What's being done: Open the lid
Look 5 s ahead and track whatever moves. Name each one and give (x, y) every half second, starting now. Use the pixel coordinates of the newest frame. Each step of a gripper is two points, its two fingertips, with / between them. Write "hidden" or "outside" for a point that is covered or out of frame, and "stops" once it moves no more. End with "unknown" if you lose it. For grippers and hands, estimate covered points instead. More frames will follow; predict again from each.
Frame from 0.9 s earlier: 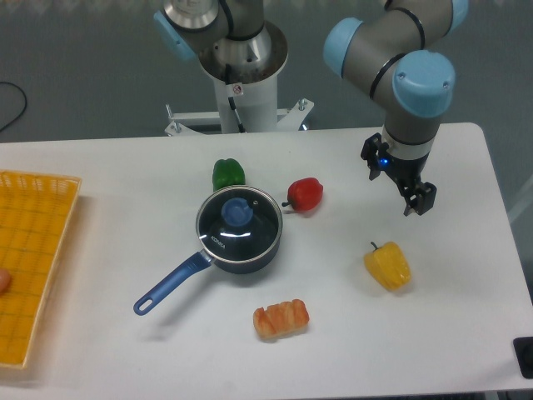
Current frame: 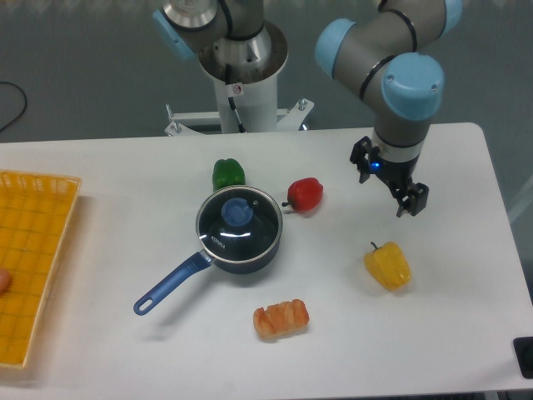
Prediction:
gripper: (401, 212)/(366, 181) (376, 207)/(335, 182) (334, 208)/(293, 186) (288, 218)/(250, 193) (272, 219)/(236, 192) (251, 219)/(219, 190) (253, 218)/(223, 188) (254, 225)/(225, 196) stops

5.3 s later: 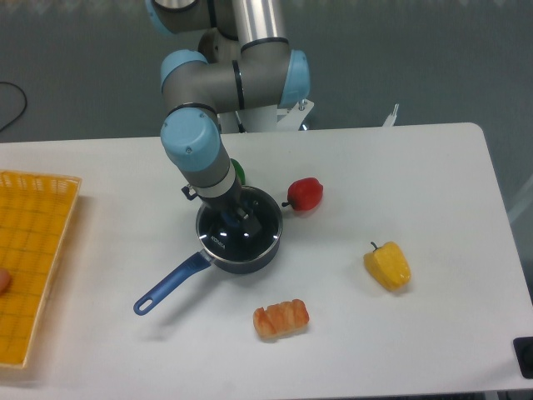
glass lid with blue knob: (239, 223) (239, 222) (239, 222) (238, 221) (238, 221) (238, 221) (243, 222) (252, 224) (265, 227) (288, 230) (312, 226)
gripper: (250, 228)/(222, 200) (246, 227)/(223, 202) (249, 224)/(226, 200) (249, 224)/(228, 201) (246, 220)/(231, 204) (246, 220)/(232, 206) (245, 219)/(233, 206) (256, 222)/(243, 209) (273, 222)/(260, 210) (298, 224)/(284, 212) (322, 221)/(307, 209)

